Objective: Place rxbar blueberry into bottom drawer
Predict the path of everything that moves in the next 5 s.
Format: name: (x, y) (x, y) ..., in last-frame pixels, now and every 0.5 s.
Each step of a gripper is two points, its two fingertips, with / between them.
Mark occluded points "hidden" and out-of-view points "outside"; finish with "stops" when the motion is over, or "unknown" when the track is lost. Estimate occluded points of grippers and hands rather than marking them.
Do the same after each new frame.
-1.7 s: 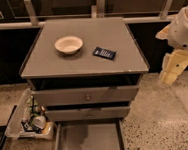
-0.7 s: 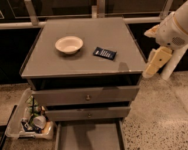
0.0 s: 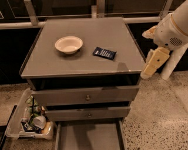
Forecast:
robot gripper with yellow fingers: (143, 76)/(143, 35) (136, 70)/(135, 31) (127, 65)/(128, 29) (118, 63)/(122, 32) (111, 64)/(117, 36) (105, 65)/(113, 40) (104, 65)/(113, 41) (103, 65)/(113, 42) (103, 62)/(111, 45) (103, 59)/(107, 49) (104, 58)/(106, 50)

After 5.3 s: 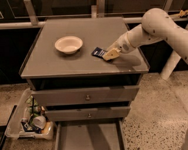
dark blue rxbar blueberry snack bar: (103, 54) (104, 56) (106, 56) (109, 57) (113, 59) (120, 77) (126, 101) (121, 108) (117, 115) (111, 122) (103, 131)
robot gripper with yellow fingers: (104, 58)/(106, 50) (105, 59)/(107, 51) (108, 57)/(109, 51) (113, 55)/(112, 52) (118, 57)/(117, 54) (125, 77)/(124, 74) (130, 103)/(130, 99) (125, 109)/(125, 106) (120, 116)/(120, 112) (114, 123)/(113, 120) (105, 133)/(105, 129)

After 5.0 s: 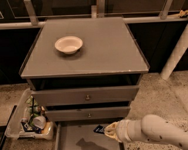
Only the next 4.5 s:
dark blue rxbar blueberry snack bar: (103, 131) (102, 129) (101, 128) (98, 131) (94, 136) (91, 139) (90, 137) (92, 138) stops
robot gripper with yellow fingers: (105, 133)/(105, 129) (104, 131)/(104, 128) (104, 129)/(104, 126) (100, 133)/(100, 130) (96, 138)/(96, 135) (93, 140)/(93, 138) (92, 139)/(92, 136) (95, 139)/(95, 137) stops

